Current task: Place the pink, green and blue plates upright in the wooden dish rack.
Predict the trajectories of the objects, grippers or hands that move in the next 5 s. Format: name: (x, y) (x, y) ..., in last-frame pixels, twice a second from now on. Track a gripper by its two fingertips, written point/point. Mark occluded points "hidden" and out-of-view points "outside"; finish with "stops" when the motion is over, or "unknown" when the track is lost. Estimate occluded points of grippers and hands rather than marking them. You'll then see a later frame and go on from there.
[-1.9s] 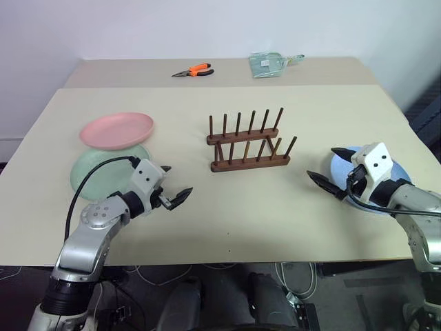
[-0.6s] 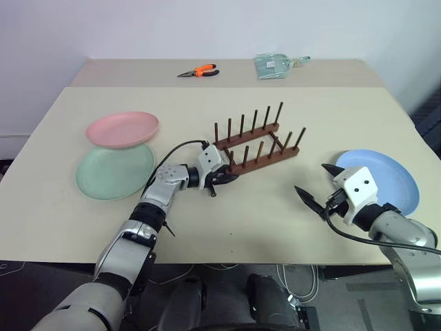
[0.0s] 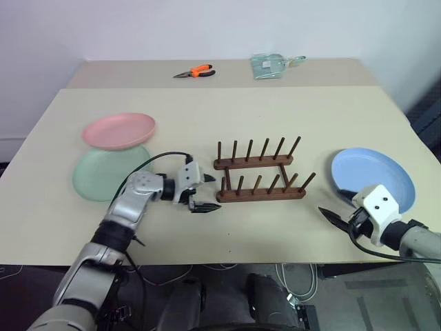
wooden dish rack: (260, 173) (260, 167) (256, 153) (256, 149) stops
pink plate: (118, 131) (122, 131) (118, 133) (117, 132) (118, 132) (200, 115) (241, 104) (235, 107) (230, 111) (229, 112) (229, 97)
left gripper: (222, 206)/(216, 179) (233, 202)/(229, 192) (222, 183)/(219, 181) (133, 116)/(131, 139) (107, 136)/(105, 142) (168, 101)/(167, 106) (206, 89)/(206, 96) (207, 96)/(204, 107) (207, 102)/(203, 119) (213, 117)/(209, 126) (215, 119)/(209, 123)
right gripper: (318, 207)/(338, 191) (290, 193)/(299, 188) (283, 180)/(289, 177) (269, 183)/(286, 166) (260, 183)/(280, 160) (257, 156)/(278, 122) (244, 147)/(262, 107) (245, 158)/(260, 119) (246, 169)/(257, 132) (249, 172)/(260, 137) (253, 176)/(265, 141)

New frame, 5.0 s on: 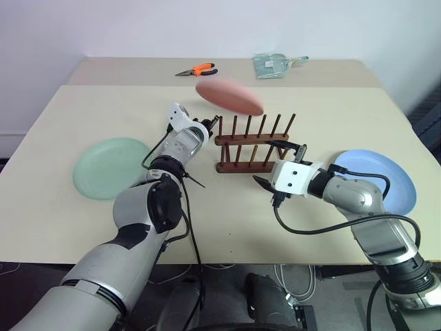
wooden dish rack: (257, 148) (257, 148) (257, 148) (254, 147) (245, 142) (234, 137) (234, 136) (234, 136) (234, 136) (234, 136) (240, 144)
pink plate: (229, 97) (231, 115) (231, 115) (225, 104) (239, 95) (285, 76) (272, 103) (268, 116) (288, 99) (307, 82) (318, 75)
left gripper: (215, 119)/(209, 123) (185, 112)/(181, 115) (207, 103)/(203, 124) (207, 92)/(205, 105) (224, 93)/(219, 97) (273, 101)/(258, 90) (259, 126)/(250, 123) (247, 141)/(240, 142) (223, 151)/(211, 140) (198, 161)/(181, 138) (213, 176)/(200, 157)
right gripper: (253, 176)/(265, 141) (256, 174)/(269, 141) (255, 175)/(267, 142) (254, 176)/(267, 143) (263, 165)/(279, 131) (285, 135)/(311, 101) (273, 146)/(285, 119) (274, 141)/(272, 134) (288, 124)/(293, 119) (302, 107)/(314, 103) (311, 98)/(322, 96)

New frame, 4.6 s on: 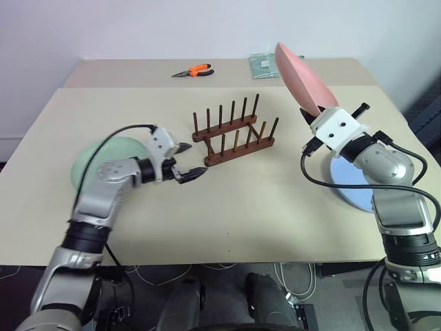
wooden dish rack: (234, 136) (241, 147) (248, 157) (251, 160) (251, 159) (251, 159) (251, 159) (244, 154) (245, 154) (248, 154) (244, 154)
pink plate: (306, 83) (321, 73) (337, 63) (334, 71) (314, 108) (314, 114) (295, 136) (286, 138) (287, 139) (292, 139) (287, 138)
green plate: (110, 168) (110, 168) (110, 168) (110, 168) (108, 168) (110, 168) (110, 168) (110, 170) (108, 165) (135, 150) (204, 68)
left gripper: (208, 168)/(192, 146) (214, 177)/(202, 160) (220, 186)/(212, 174) (220, 187)/(215, 168) (214, 180)/(208, 159) (225, 188)/(218, 166) (231, 185)/(220, 159) (110, 107)/(95, 128) (88, 163)/(84, 177) (106, 160)/(105, 165) (161, 53)/(159, 57)
right gripper: (300, 108)/(312, 105) (314, 96)/(324, 93) (327, 83)/(336, 82) (327, 81)/(335, 79) (305, 112)/(312, 112) (305, 117)/(312, 116) (302, 105)/(334, 95) (256, 110)/(289, 66) (216, 151)/(237, 110) (218, 155)/(237, 115) (206, 141)/(211, 99)

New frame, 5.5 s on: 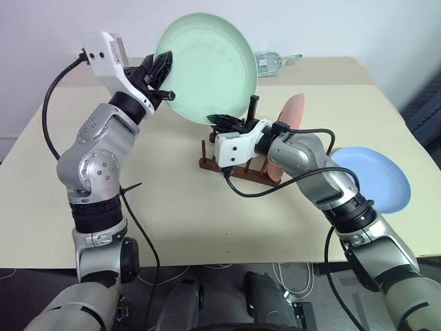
green plate: (206, 69) (244, 25) (268, 69) (258, 99) (252, 123) (252, 129) (250, 130) (254, 130) (250, 128) stops
blue plate: (369, 180) (369, 180) (367, 178) (367, 178) (367, 178) (371, 180) (370, 179) (382, 181) (368, 76) (260, 26) (218, 81)
left gripper: (171, 51)/(167, 54) (109, 51)/(81, 58) (182, 150)/(161, 139) (185, 165)/(167, 152) (198, 190)/(184, 173) (203, 191)/(189, 174) (234, 204)/(222, 182) (238, 206)/(227, 183) (220, 189)/(207, 169) (185, 170)/(168, 154) (185, 172)/(167, 157)
right gripper: (209, 124)/(207, 117) (225, 59)/(240, 56) (262, 63)/(270, 64) (252, 90)/(260, 90) (246, 97)/(259, 97) (265, 59)/(302, 40) (326, 171)/(351, 158) (347, 187)/(359, 181) (352, 83)/(362, 83) (284, 0)/(294, 0) (223, 37)/(231, 37)

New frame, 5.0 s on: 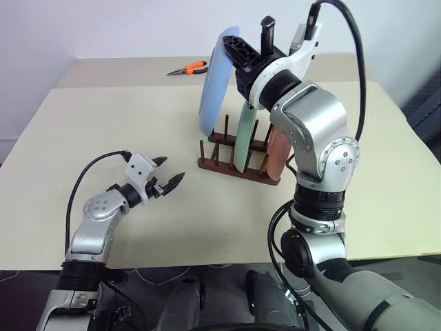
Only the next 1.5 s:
blue plate: (218, 81) (225, 95) (218, 123) (222, 123)
right gripper: (223, 37)/(231, 37) (228, 54)/(236, 53) (225, 27)/(236, 23) (356, 58)/(386, 54)

